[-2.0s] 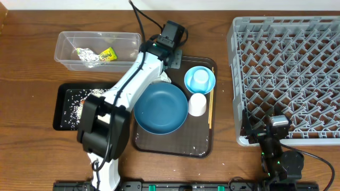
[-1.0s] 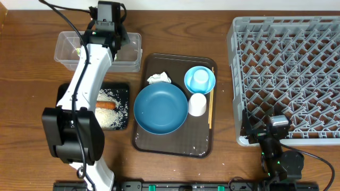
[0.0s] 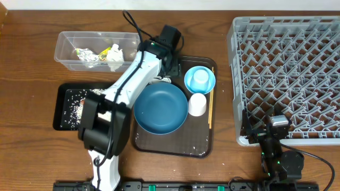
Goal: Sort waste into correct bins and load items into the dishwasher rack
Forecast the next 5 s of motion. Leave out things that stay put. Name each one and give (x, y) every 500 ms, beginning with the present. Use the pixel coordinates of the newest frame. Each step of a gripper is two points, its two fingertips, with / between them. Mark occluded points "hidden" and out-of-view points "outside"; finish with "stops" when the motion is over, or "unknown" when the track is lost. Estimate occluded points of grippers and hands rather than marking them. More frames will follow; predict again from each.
crumpled white napkin: (159, 79) (159, 79) (159, 79) hidden hidden hidden hidden (106, 50) stops
robot's left gripper: (157, 72)/(175, 71) (155, 74)/(169, 73) (157, 76)/(166, 75) (162, 74)/(162, 74) (151, 34)/(152, 34) (96, 36)/(115, 27) (92, 52)/(115, 42) (76, 87)/(101, 68) (38, 107)/(51, 78) (35, 109)/(46, 79) (35, 109)/(46, 79)
robot's right gripper: (244, 110)/(273, 106) (244, 110)/(272, 106) (244, 110)/(273, 106) (244, 110)/(273, 106) (244, 110)/(273, 106) (244, 111)/(273, 106) (244, 111)/(273, 106) (244, 110)/(273, 106) (244, 110)/(273, 106) (236, 113)/(262, 105) (237, 118)/(245, 108)

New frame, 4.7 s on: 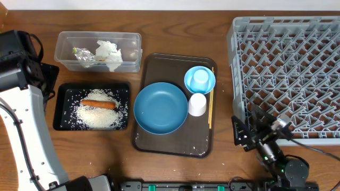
robot's right gripper: (234, 117)/(250, 106) (236, 122)/(244, 109) (235, 113)/(249, 101) (219, 88)/(240, 83) (190, 98)/(213, 88) (188, 97)/(212, 87) (175, 97)/(199, 83) (176, 98)/(201, 89) (187, 102)/(213, 96) (184, 103)/(210, 100) (187, 102)/(207, 100)

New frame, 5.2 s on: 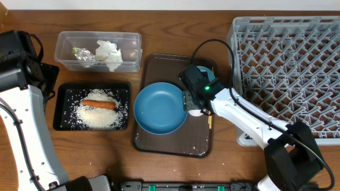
pale pink cup: (196, 105) (196, 105) (198, 101) (263, 74) (319, 79) (331, 97) (328, 101) hidden (329, 101) stops
light blue cup: (200, 79) (200, 79) hidden (200, 77) (200, 77) (200, 77) (200, 77) (200, 77) (200, 77) (201, 76) (227, 63)
robot's right gripper: (188, 101)/(207, 100) (189, 101)/(205, 100) (193, 94)/(208, 94) (253, 62)/(270, 68) outside outside (309, 53)/(327, 74) (211, 61)/(236, 64) (190, 76)/(213, 74) (190, 78)/(206, 76) (212, 50)/(228, 51)

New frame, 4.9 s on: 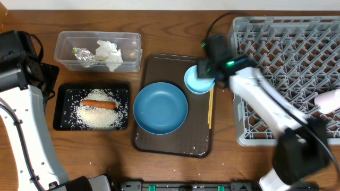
light blue cup: (206, 70) (308, 33) hidden hidden hidden hidden hidden hidden hidden hidden hidden
light blue bowl: (200, 80) (200, 80) (200, 80) (200, 80) (200, 80) (200, 80) (200, 80) (200, 80) (199, 80) (197, 77) (239, 28)
robot's right gripper: (201, 65)/(215, 65) (315, 30)/(332, 39) outside outside outside (311, 26)/(331, 37) (200, 53)/(216, 51) (178, 74)/(191, 73) (183, 80)/(190, 80) (182, 74)/(182, 74) (231, 21)/(231, 21)

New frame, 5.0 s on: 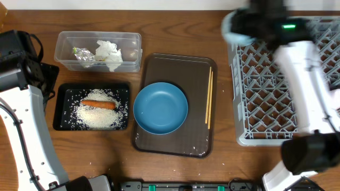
light blue bowl: (239, 28) (296, 20) (320, 35) (322, 39) (325, 42) (325, 50) (329, 57) hidden (329, 57) stops
robot's right gripper: (231, 21)/(231, 21) (301, 14)/(301, 14) (332, 28)/(332, 28) (337, 32)/(337, 32) (329, 41)/(329, 41) outside outside (224, 46)/(255, 51) (183, 78)/(207, 81) (197, 78)/(210, 81) (198, 86)/(210, 88)

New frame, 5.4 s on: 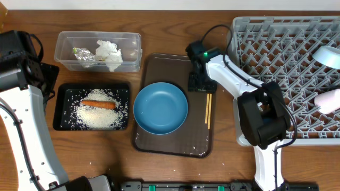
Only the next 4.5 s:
wooden chopstick: (208, 95) (208, 95) (208, 95) (208, 95) (211, 92) (224, 74) (238, 56) (259, 43) hidden hidden
robot's right gripper: (193, 90)/(205, 91) (192, 89)/(204, 90) (196, 85)/(210, 86) (196, 87)/(209, 88) (196, 88)/(209, 90) (201, 92)/(201, 92) (209, 64)/(209, 64) (260, 42)/(260, 42) (243, 50)/(256, 51) (221, 60)/(237, 61)

